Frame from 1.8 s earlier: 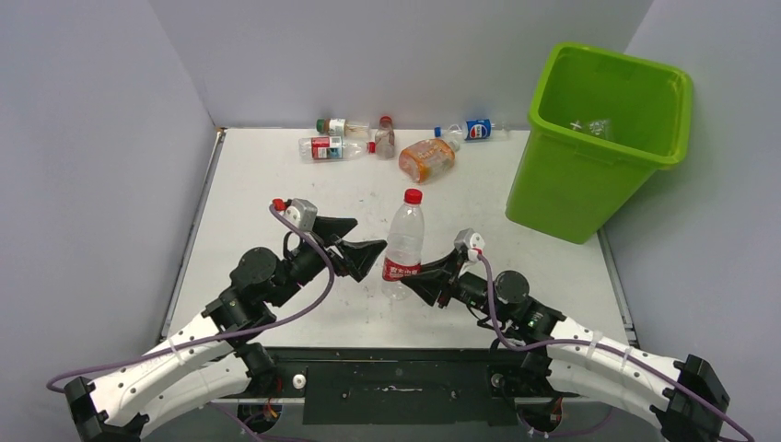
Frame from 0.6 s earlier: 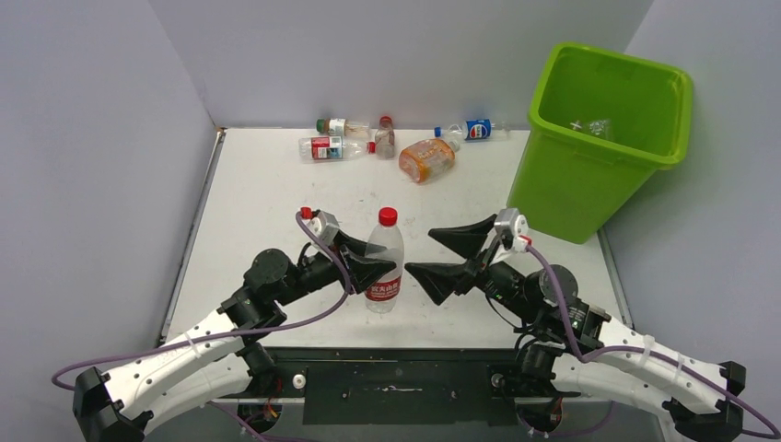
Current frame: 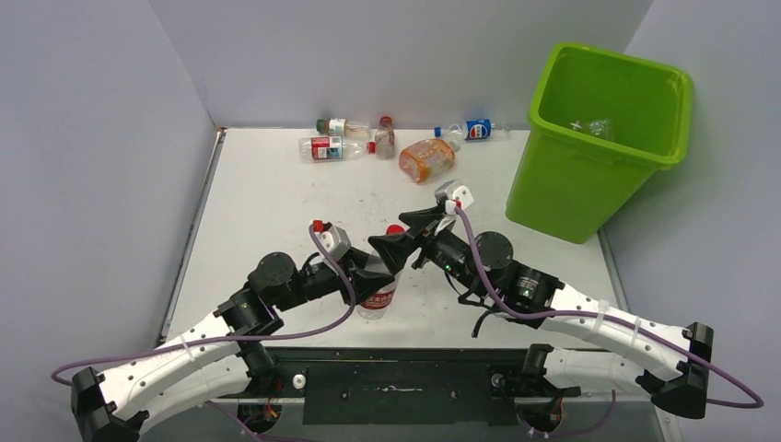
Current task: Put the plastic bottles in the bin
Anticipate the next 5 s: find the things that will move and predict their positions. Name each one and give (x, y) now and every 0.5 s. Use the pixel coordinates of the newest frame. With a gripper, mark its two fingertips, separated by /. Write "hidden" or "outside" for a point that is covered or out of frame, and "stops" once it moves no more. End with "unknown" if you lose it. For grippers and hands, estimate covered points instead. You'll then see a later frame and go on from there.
clear bottle with red label and red cap: (381, 275) (387, 270) (489, 162) hidden hidden (585, 120) stops
robot's left gripper: (387, 262)/(393, 275) (370, 237)/(393, 272) (311, 209)/(350, 226) (316, 213)/(354, 230) stops
robot's right gripper: (370, 237)/(398, 215) (381, 228)/(392, 219) (507, 99)/(529, 97) (636, 46)/(653, 59) (660, 41)/(675, 60) (554, 3)/(600, 34) (472, 68)/(521, 61) (408, 183)/(440, 182) (437, 180)/(454, 200) (434, 168)/(440, 191) (425, 151)/(431, 175)

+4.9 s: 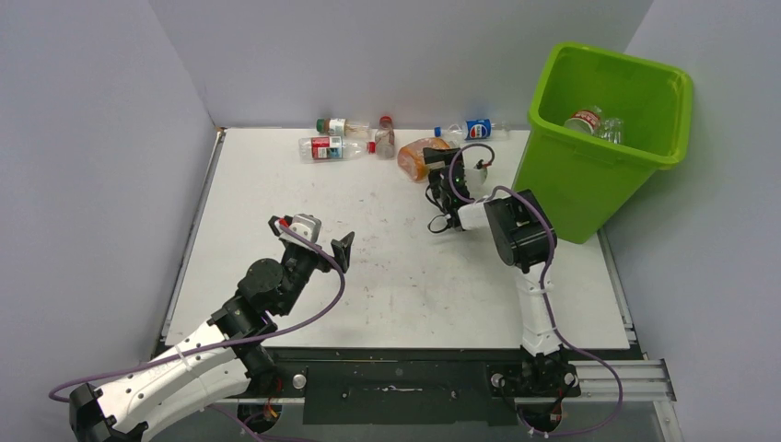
large orange-label bottle with white cap: (428, 158) (428, 170) (418, 194) (419, 216) (415, 242) (407, 252) (404, 256) (403, 259) (402, 260) (398, 258) (395, 256)
robot's left gripper: (314, 216)/(353, 231) (314, 215)/(354, 231) (309, 213)/(349, 229) (338, 213)/(369, 240) (380, 237)/(390, 272) (392, 248)/(396, 282) (396, 258)/(398, 270) (392, 261)/(395, 274) (391, 259)/(395, 273) (383, 253)/(389, 267) (382, 253)/(389, 266)
robot's right gripper: (425, 151)/(432, 176) (425, 168)/(426, 171) (422, 209)/(426, 212) (428, 231)/(433, 228) (431, 261)/(434, 254) (423, 267)/(425, 261) (415, 276)/(423, 255) (426, 260)/(443, 231) (415, 220)/(438, 192) (389, 238)/(411, 211) (387, 227)/(405, 212)

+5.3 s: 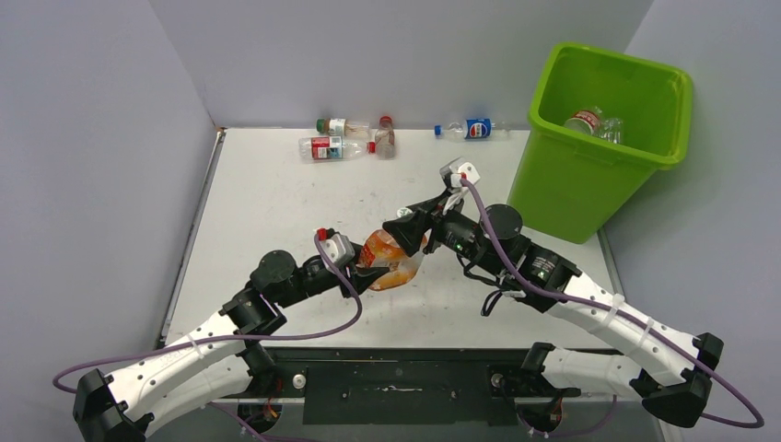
large orange-label bottle with white cap: (393, 254) (393, 255) (413, 244) (430, 227) (502, 119) (583, 36) hidden hidden (565, 98) stops
robot's left gripper: (382, 253)/(388, 266) (379, 248)/(391, 272) (361, 233)/(384, 270) (320, 213)/(354, 241) (301, 208)/(339, 227) (302, 209)/(340, 228) (306, 210)/(344, 231) (309, 211)/(346, 232) (308, 211)/(347, 227) (295, 211)/(336, 218) (292, 211)/(332, 217)
robot's right gripper: (385, 223)/(403, 209) (392, 220)/(402, 212) (416, 212)/(428, 204) (434, 196)/(447, 188) (525, 89)/(544, 90) (622, 7)/(638, 21) (653, 39)/(663, 57) (541, 11)/(577, 43) (426, 85)/(470, 90) (399, 177)/(429, 181) (407, 150)/(428, 163)

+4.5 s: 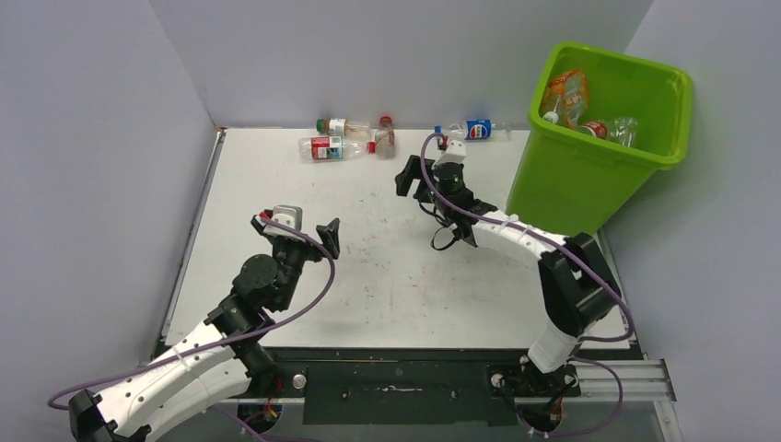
clear bottle with red, white and teal label: (334, 148) (334, 148) (334, 148) (333, 148) (331, 149) (331, 149) (331, 149) (331, 149) (332, 149) (331, 153) (325, 164)
robot's left gripper: (295, 211)/(337, 218) (292, 211)/(333, 218) (284, 210)/(326, 216) (288, 210)/(329, 217) (289, 210)/(331, 216) (293, 196)/(322, 179) (322, 190)/(332, 162) (318, 172)/(322, 143) (323, 160)/(328, 131) (326, 154)/(328, 142) (315, 166)/(316, 157)
robot's right gripper: (398, 178)/(429, 181) (408, 152)/(430, 164) (390, 147)/(408, 160) (372, 141)/(389, 155) (386, 155)/(405, 170) (380, 205)/(407, 210) (388, 247)/(420, 243) (399, 251)/(432, 247) (400, 253)/(434, 248) (404, 253)/(438, 249) (405, 247)/(440, 241)

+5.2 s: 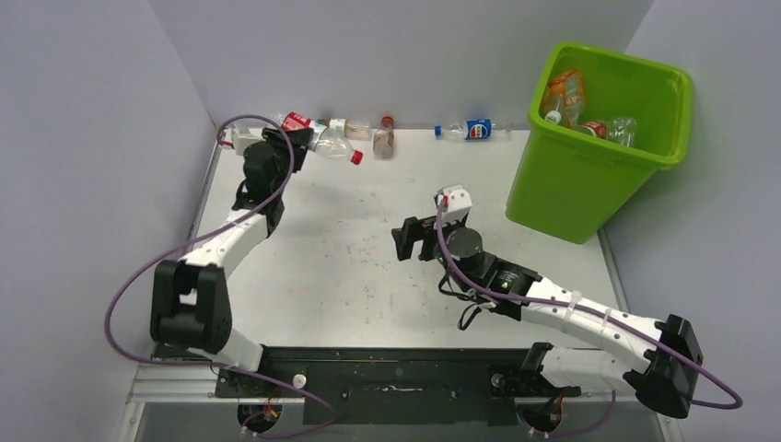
clear bottle with red, white and teal label: (318, 138) (344, 172) (388, 221) (390, 238) (380, 245) (372, 252) (373, 250) (409, 191) (447, 194) (433, 213) (414, 226)
robot's left gripper: (307, 140)/(310, 131) (342, 168)/(347, 171) (391, 224)/(397, 238) (378, 244)/(377, 252) (374, 254)/(370, 260) (380, 250)/(377, 256) (379, 250)/(376, 256) (364, 231)/(373, 261) (363, 186)/(387, 204) (419, 218)/(420, 233) (423, 218)/(427, 228)
robot's right gripper: (394, 230)/(430, 220) (389, 225)/(413, 206) (422, 231)/(446, 215) (416, 243)/(442, 233) (417, 244)/(421, 253) (392, 258)/(393, 264) (391, 266)/(391, 268) (422, 222)/(424, 221) (451, 226)/(458, 222) (434, 245)/(438, 238) (421, 256)/(425, 248)

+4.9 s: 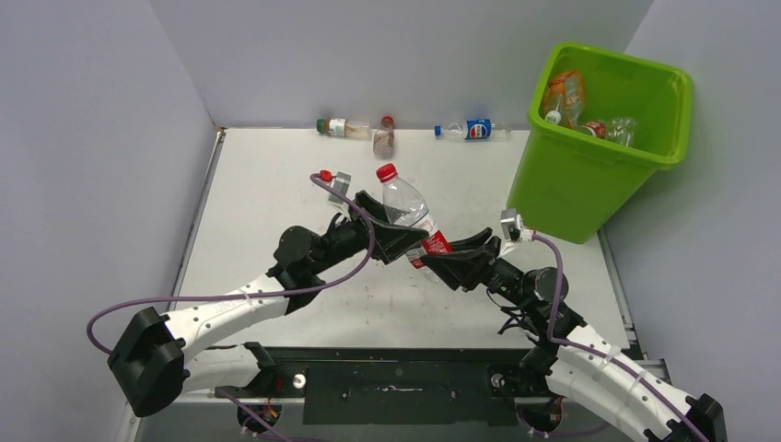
clear bottle with red, white and teal label: (415, 225) (405, 236) (396, 246) (389, 255) (389, 255) (503, 129) (544, 94) (552, 100) (560, 106) stops
robot's left gripper: (423, 217)/(428, 230) (410, 223)/(413, 229) (399, 236)/(403, 245) (395, 252)/(399, 261) (392, 251)/(399, 269) (367, 226)/(388, 259) (367, 222)/(390, 249) (360, 221)/(387, 244) (339, 214)/(372, 225) (334, 179)/(362, 166) (351, 148)/(381, 146)
robot's right gripper: (422, 255)/(425, 247) (415, 256)/(432, 238) (439, 217)/(464, 194) (398, 214)/(421, 193) (389, 214)/(395, 208) (517, 89)/(535, 88) (632, 54)/(647, 66) (573, 19)/(617, 55) (449, 107)/(491, 106) (413, 223)/(444, 223) (420, 243)/(449, 241)

